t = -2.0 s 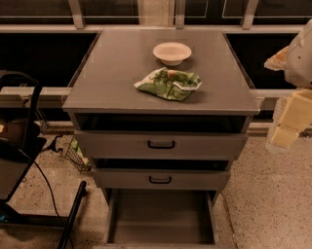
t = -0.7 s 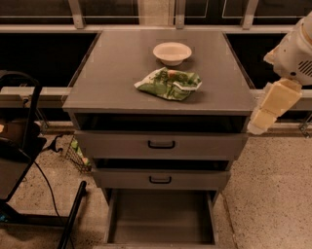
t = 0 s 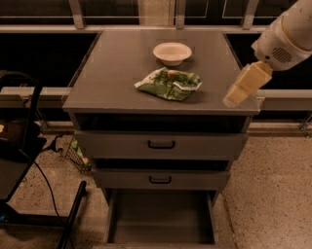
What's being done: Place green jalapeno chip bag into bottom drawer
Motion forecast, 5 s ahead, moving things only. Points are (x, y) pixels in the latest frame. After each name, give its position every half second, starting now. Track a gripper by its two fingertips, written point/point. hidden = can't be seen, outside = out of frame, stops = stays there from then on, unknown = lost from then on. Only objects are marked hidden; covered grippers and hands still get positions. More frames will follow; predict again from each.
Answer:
robot gripper: (229, 103)/(253, 47) (221, 100)/(249, 48) (214, 96)/(244, 50) (205, 93)/(237, 50) (194, 89)/(226, 50) (182, 84)/(214, 49) (173, 85)/(204, 51) (167, 89)/(196, 56) (160, 93)/(188, 61) (161, 90)/(183, 66) (162, 87)/(177, 71)

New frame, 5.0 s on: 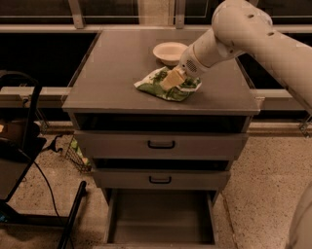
green jalapeno chip bag: (169, 85) (168, 84) (170, 80) (177, 76) (192, 73) (199, 75) (197, 78) (195, 93) (196, 112) (188, 137) (182, 155)
robot gripper: (162, 87)/(177, 71) (167, 80)/(171, 74) (170, 75)/(172, 70) (177, 69)/(180, 63) (193, 64)/(195, 58) (202, 66)/(204, 59) (200, 69)/(202, 62) (198, 85)/(199, 78) (200, 106)/(201, 97) (191, 133)/(192, 125) (184, 151)/(185, 144)

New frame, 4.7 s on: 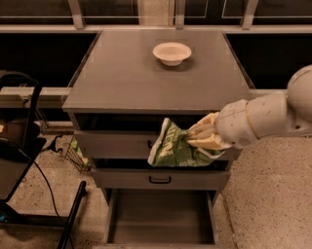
green jalapeno chip bag: (184, 145) (180, 160) (177, 171) (174, 182) (170, 192) (167, 199) (165, 206) (161, 212) (157, 218) (156, 221) (156, 222)
robot gripper: (187, 141)/(188, 134) (183, 157)/(183, 150) (179, 169)/(180, 162) (176, 179)/(177, 173) (173, 191)/(173, 185) (170, 198)/(170, 192) (166, 204)/(166, 198) (162, 211)/(162, 205) (158, 216)/(158, 211) (156, 220)/(156, 214) (156, 221)/(156, 215)

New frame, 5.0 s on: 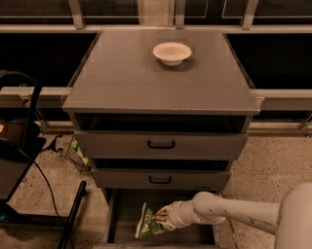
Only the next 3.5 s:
green jalapeno chip bag: (156, 222) (153, 220) (151, 217) (150, 215) stops
robot gripper: (156, 221)/(156, 215) (155, 219)/(155, 214) (153, 217)/(153, 212) (152, 215)/(152, 210) stops

